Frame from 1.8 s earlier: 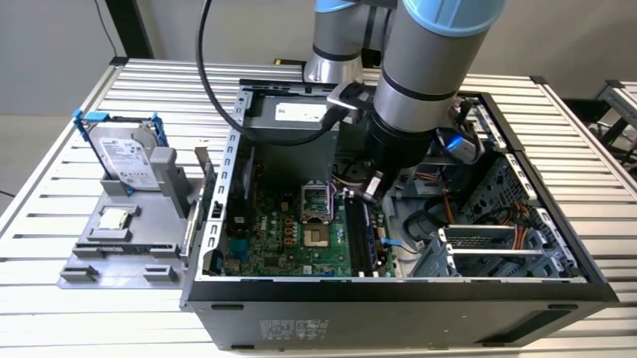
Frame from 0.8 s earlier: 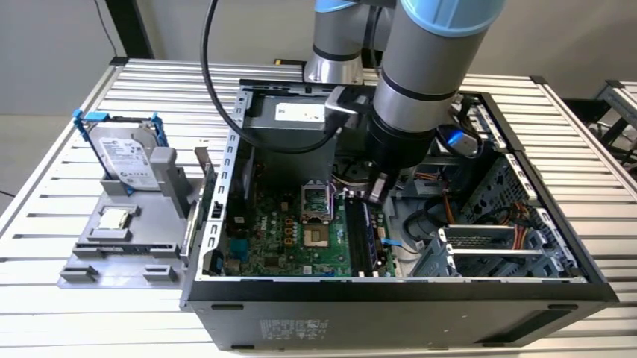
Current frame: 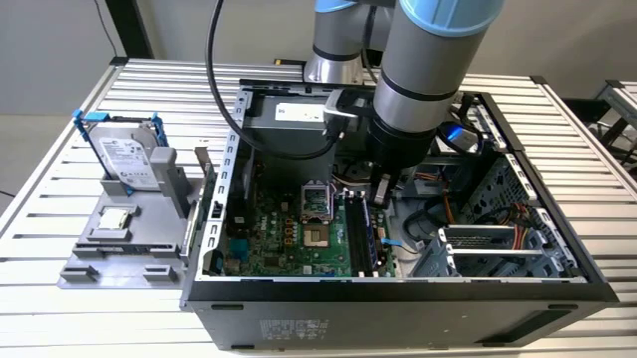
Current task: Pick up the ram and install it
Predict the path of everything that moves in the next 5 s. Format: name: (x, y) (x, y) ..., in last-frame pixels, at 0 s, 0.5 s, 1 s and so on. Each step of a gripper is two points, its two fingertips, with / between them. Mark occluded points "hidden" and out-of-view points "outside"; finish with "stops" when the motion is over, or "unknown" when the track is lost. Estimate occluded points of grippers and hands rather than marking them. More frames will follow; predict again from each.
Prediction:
gripper: (374, 204)/(374, 204) (374, 203)/(374, 203) (373, 203)/(373, 203) (373, 203)/(373, 203) (373, 203)/(373, 203) (373, 203)/(373, 203) (376, 203)/(376, 203) (375, 207)/(375, 207) (373, 212)/(373, 212) (372, 216)/(372, 216) (372, 219)/(372, 219)

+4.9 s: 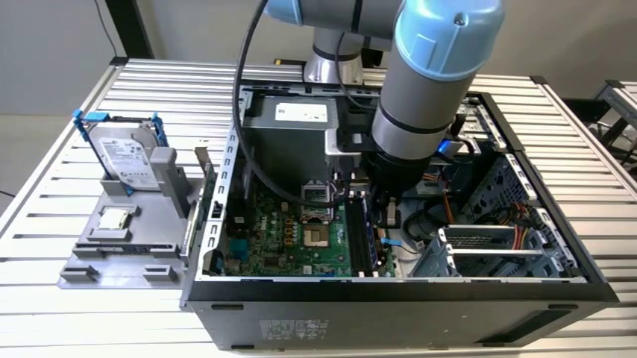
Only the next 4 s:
gripper: (372, 219)/(372, 219) (373, 223)/(373, 223) (373, 224)/(373, 224) (372, 227)/(372, 227) (374, 222)/(374, 222) (377, 214)/(377, 214) (381, 205)/(381, 205) (385, 196)/(385, 196) (387, 190)/(387, 190)

